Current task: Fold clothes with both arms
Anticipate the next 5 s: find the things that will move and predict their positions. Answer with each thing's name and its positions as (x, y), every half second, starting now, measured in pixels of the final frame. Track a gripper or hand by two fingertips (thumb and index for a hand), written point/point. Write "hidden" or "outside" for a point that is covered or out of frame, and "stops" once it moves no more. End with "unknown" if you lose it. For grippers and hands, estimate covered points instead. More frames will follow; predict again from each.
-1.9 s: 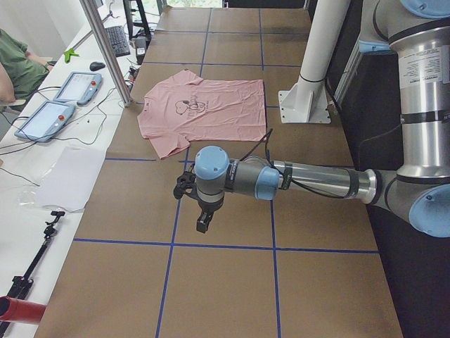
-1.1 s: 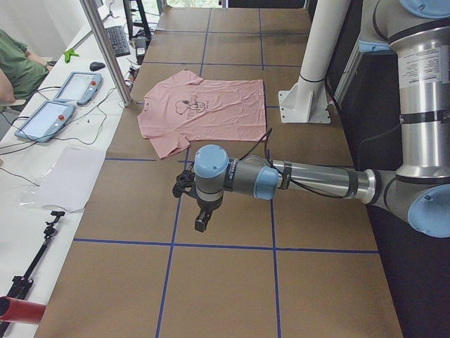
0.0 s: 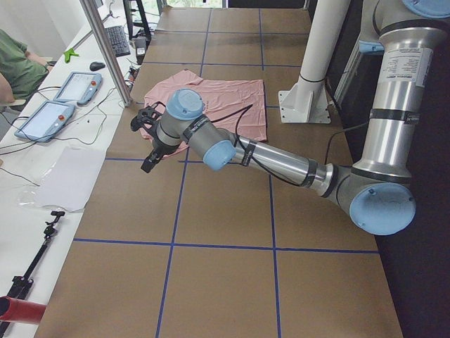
robot's left gripper: (147, 169)/(163, 151) (152, 164)/(169, 148) (155, 163)/(172, 148) stops
robot's right gripper: (203, 5)/outside (192, 21)/(191, 15) (181, 48)/(182, 42) (181, 62)/(182, 58) (183, 68)/(184, 65) (184, 71)/(185, 67) (184, 73)/(186, 69) (185, 73)/(186, 70) (185, 72)/(185, 71) (179, 73)/(179, 73) (180, 84)/(180, 83)

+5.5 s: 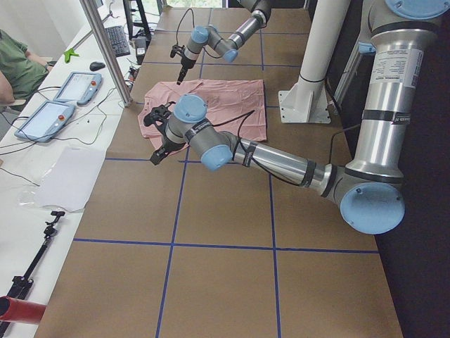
robot's left gripper: (157, 162)/(174, 147) (164, 154)/(176, 139) (160, 148)/(166, 136) (152, 154)/(157, 144) (157, 158)/(160, 150) (159, 160)/(162, 153) (161, 159)/(163, 153) (163, 156)/(163, 155) (163, 142)/(163, 141) (168, 119)/(168, 118) (173, 113)/(173, 113)
robot's right gripper: (178, 84)/(181, 77) (173, 52)/(174, 45) (180, 24)/(178, 18) (184, 21)/(181, 16) stops

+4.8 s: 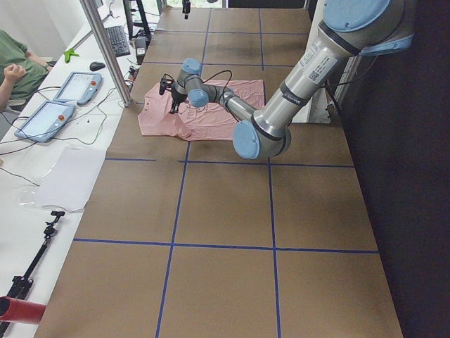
human hand: (23, 68)/(16, 67) (23, 70)/(17, 68) (21, 69)/(15, 68) (19, 68)/(13, 67) (17, 67)/(12, 67) (23, 84)/(25, 87) (24, 85)/(28, 89) (23, 79)/(27, 83) stops
robot's left gripper: (172, 114)/(172, 114) (174, 112)/(175, 105) (185, 109)/(189, 96) (217, 110)/(221, 96) (244, 123)/(246, 109) (257, 138)/(257, 127) (263, 142)/(262, 133) (264, 142)/(264, 136) (265, 142)/(264, 137) (265, 140)/(265, 139) (265, 134)/(265, 133)
robot's right gripper: (186, 21)/(184, 16) (186, 22)/(184, 16) (198, 34)/(197, 29) (224, 57)/(225, 52) (246, 73)/(248, 67) (253, 75)/(254, 70) (252, 75)/(254, 70) (252, 75)/(254, 70) (252, 75)/(254, 69) (252, 75)/(254, 69) (255, 77)/(258, 72)

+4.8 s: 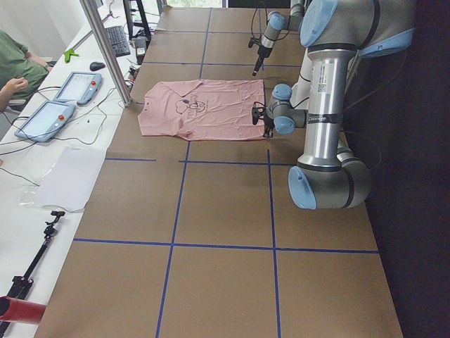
pink T-shirt: (202, 110) (202, 110) (202, 109) (203, 109) (203, 108) (204, 107) (212, 100) (207, 102) (201, 104) (196, 106) (193, 106)
robot's left gripper: (265, 136)/(265, 136) (265, 131)/(265, 130) (265, 129)/(265, 129) (265, 130)/(265, 129) (264, 130)/(264, 130) (266, 124)/(266, 123) (269, 99)/(269, 99) (248, 90)/(248, 89) (209, 97)/(209, 97) (181, 107)/(181, 107) (168, 121)/(168, 121)
robot's right gripper: (253, 76)/(256, 70) (257, 80)/(260, 75) (258, 84)/(261, 80) (258, 83)/(261, 79) (259, 82)/(259, 82) (260, 72)/(260, 72) (265, 48)/(265, 48) (252, 43)/(252, 43) (216, 49)/(216, 49) (191, 56)/(191, 56) (179, 68)/(179, 68)

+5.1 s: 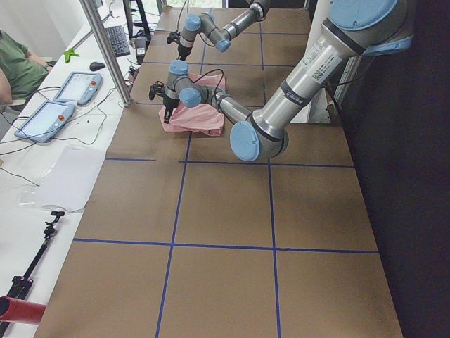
pink T-shirt: (193, 106) (192, 106) (192, 106) (192, 106) (192, 106) (192, 106) (192, 106) (192, 106) (192, 106) (191, 109) (186, 113)
robot's left gripper: (167, 123)/(167, 123) (166, 127)/(166, 127) (167, 126)/(171, 119) (186, 128)/(191, 116) (209, 131)/(211, 123) (215, 133)/(217, 125) (219, 134)/(219, 130) (222, 134)/(223, 130) (222, 132)/(222, 132) (204, 139)/(204, 139) (164, 150)/(164, 150)
robot's right gripper: (179, 69)/(179, 69) (179, 71)/(180, 71) (178, 73)/(182, 66) (186, 71)/(189, 63) stops

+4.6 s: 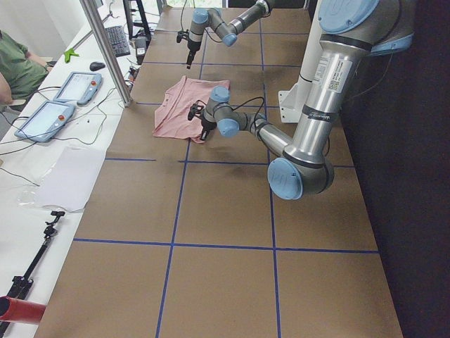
pink T-shirt: (191, 109) (185, 114) (179, 118) (174, 122) stops
robot's left gripper: (200, 141)/(200, 141) (160, 150)/(160, 150) (134, 154)/(136, 153) (132, 159)/(141, 150) (135, 158)/(146, 147) stops
robot's right gripper: (188, 70)/(192, 62) (188, 70)/(192, 62) (188, 70)/(192, 62) (183, 80)/(189, 74) (181, 92)/(186, 88) (184, 96)/(188, 91) (185, 98)/(189, 93) stops

